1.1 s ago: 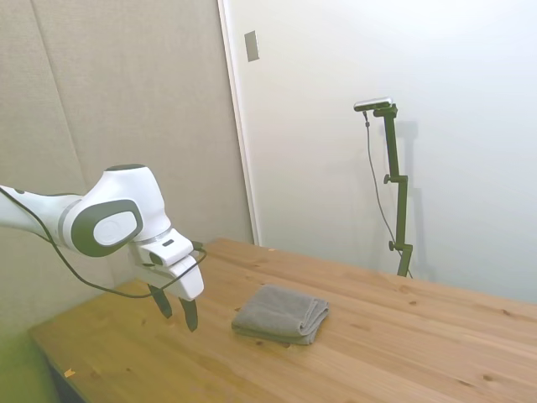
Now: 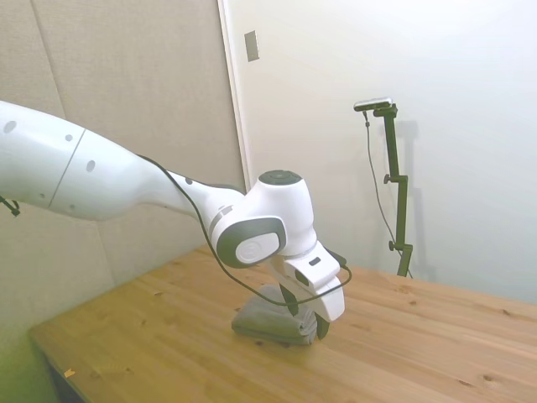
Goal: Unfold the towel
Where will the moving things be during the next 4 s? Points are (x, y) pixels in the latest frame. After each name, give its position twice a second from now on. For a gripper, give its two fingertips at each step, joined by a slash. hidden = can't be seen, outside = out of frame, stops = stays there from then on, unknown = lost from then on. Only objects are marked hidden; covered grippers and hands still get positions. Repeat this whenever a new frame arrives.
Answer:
gray towel: (280, 315) (280, 315) (280, 315) (280, 315) (280, 315) (279, 313) (272, 309) (261, 307) (256, 310)
gripper: (321, 334)/(296, 313) (312, 340)/(287, 318) (305, 338)/(281, 317) (297, 333)/(286, 323) (293, 325)/(289, 322) (279, 301)/(278, 301) (235, 280)/(234, 280) (210, 280)/(210, 280) (188, 296)/(188, 296)

